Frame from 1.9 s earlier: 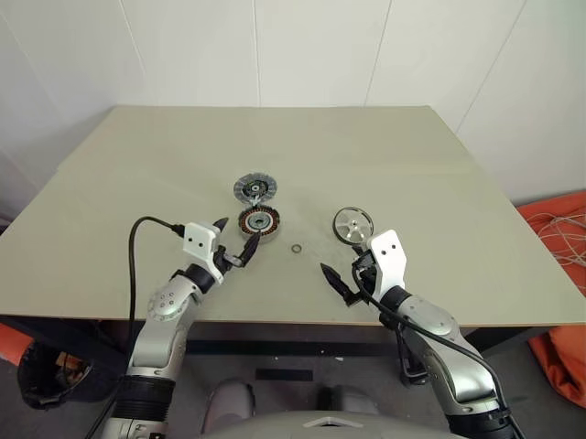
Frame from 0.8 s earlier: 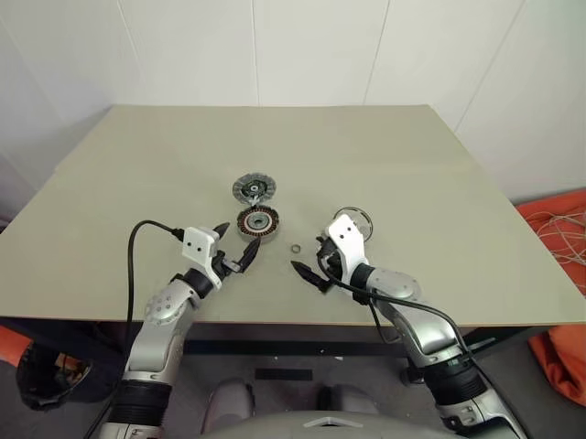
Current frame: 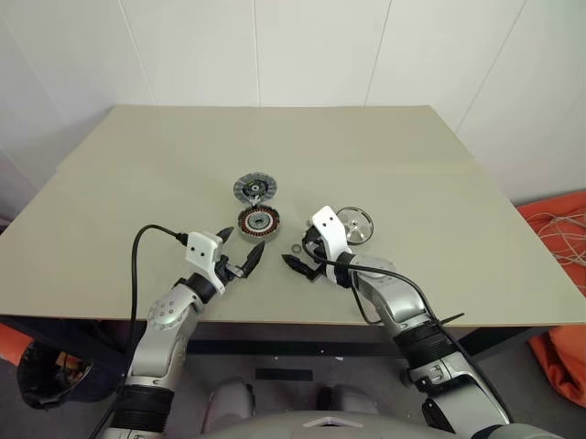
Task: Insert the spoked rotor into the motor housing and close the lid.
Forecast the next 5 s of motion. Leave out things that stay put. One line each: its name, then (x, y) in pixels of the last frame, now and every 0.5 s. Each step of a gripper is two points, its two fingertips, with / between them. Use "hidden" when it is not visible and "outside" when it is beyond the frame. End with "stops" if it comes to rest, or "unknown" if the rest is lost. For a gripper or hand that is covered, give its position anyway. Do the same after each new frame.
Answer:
small metal ring: (296, 248) (296, 248) (287, 230) (278, 213) (262, 220) hidden (251, 220) hidden hidden hidden hidden
right gripper: (281, 254)/(305, 236) (287, 252)/(301, 244) (281, 234)/(291, 228) (275, 215)/(280, 211) (261, 221)/(265, 217) (252, 223)/(256, 218) (248, 221)/(253, 218) (244, 222)/(248, 219) (233, 228)/(251, 210) (239, 221)/(246, 214) (238, 219)/(242, 215)

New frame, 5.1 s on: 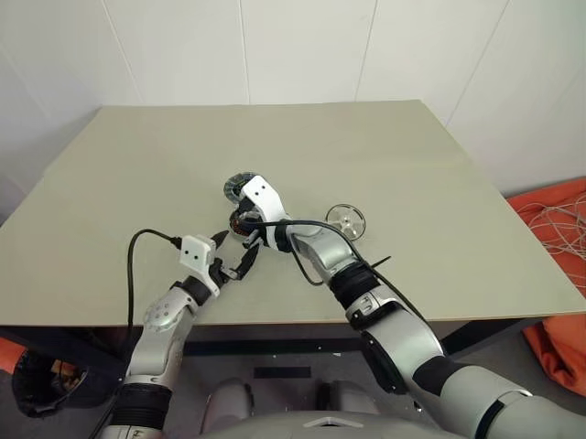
right gripper: (237, 219)/(241, 215) (241, 217)/(244, 213) (243, 217)/(247, 213) (247, 217)/(250, 214) (249, 216)/(252, 213) (249, 212)/(252, 209) (249, 209)/(252, 206) (248, 210)/(251, 208) (256, 219)/(259, 217) (257, 212)/(260, 209) (254, 213)/(257, 211)

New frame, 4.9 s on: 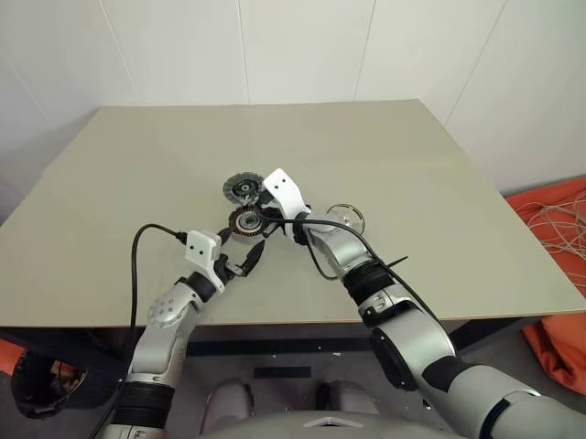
right gripper: (255, 213)/(257, 210) (251, 215)/(254, 212) (247, 216)/(250, 214) (243, 213)/(245, 210) (242, 216)/(245, 213) (245, 217)/(248, 214) (247, 214)/(250, 211) (243, 217)/(245, 214) (243, 210)/(246, 208) (278, 205)/(281, 202) (328, 219)/(345, 216)

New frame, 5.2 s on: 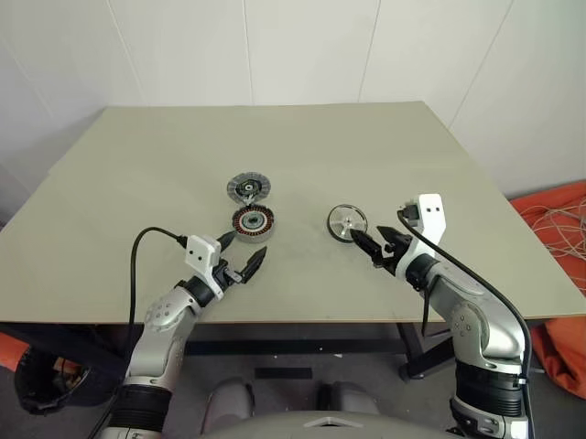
silver spoked rotor: (347, 223) (350, 224) (350, 224) (350, 224) (350, 223) (346, 222) (342, 221) (337, 214) (310, 207) (287, 206) (273, 208)
left gripper: (237, 230)/(267, 246) (245, 233)/(273, 252) (250, 237)/(278, 256) (252, 236)/(279, 254) (251, 236)/(278, 254) (250, 236)/(277, 254) (249, 235)/(277, 253) (249, 234)/(277, 252) (247, 232)/(276, 250) (240, 231)/(270, 247) (230, 232)/(259, 246)
right gripper: (350, 230)/(376, 226) (358, 221)/(382, 228) (357, 212)/(361, 219) (346, 211)/(351, 220) (356, 203)/(359, 213) (347, 212)/(349, 220) (337, 220)/(340, 226) (334, 223)/(338, 228) (309, 215)/(313, 221) (288, 212)/(292, 219) (274, 214)/(278, 221)

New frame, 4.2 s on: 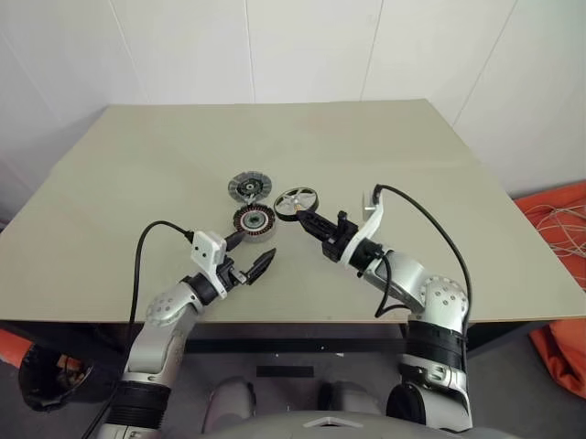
silver spoked rotor: (296, 204) (281, 207) (267, 209) (256, 211) (256, 209) (254, 213) (255, 216) stops
left gripper: (246, 230)/(276, 248) (236, 231)/(265, 247) (225, 232)/(255, 245) (217, 232)/(247, 244) (223, 232)/(253, 245) (224, 232)/(255, 245) stops
right gripper: (297, 211)/(300, 218) (282, 213)/(286, 220) (268, 215)/(272, 222) (257, 215)/(261, 222) (258, 213)/(262, 220) (255, 218)/(259, 225) (253, 213)/(258, 226) (250, 216)/(254, 224) (254, 216)/(257, 217) (261, 212)/(265, 209) (255, 213)/(259, 209)

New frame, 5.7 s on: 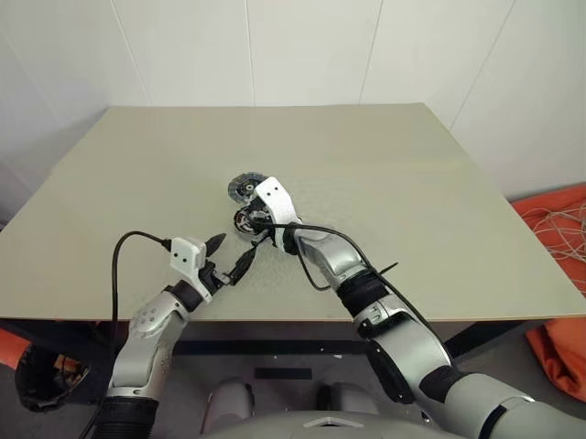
silver spoked rotor: (254, 220) (255, 220) (255, 220) (255, 220) (255, 220) (255, 220) (256, 220) (261, 219) (278, 224) (304, 241) (290, 238)
motor housing with copper coils: (255, 223) (255, 223) (255, 223) (255, 223) (255, 223) (255, 223) (256, 223) (262, 222) (279, 227) (304, 245) (290, 241)
round gray motor lid: (249, 187) (251, 187) (251, 187) (251, 187) (251, 187) (251, 187) (253, 188) (262, 190) (285, 194) (313, 208) (306, 210)
right gripper: (248, 217)/(253, 212) (252, 222)/(259, 213) (251, 228)/(263, 215) (250, 232)/(266, 215) (246, 234)/(268, 211) (245, 234)/(268, 209) (247, 234)/(269, 209) (252, 234)/(273, 209) (269, 239)/(290, 214) (296, 257)/(315, 231) (279, 253)/(302, 229)

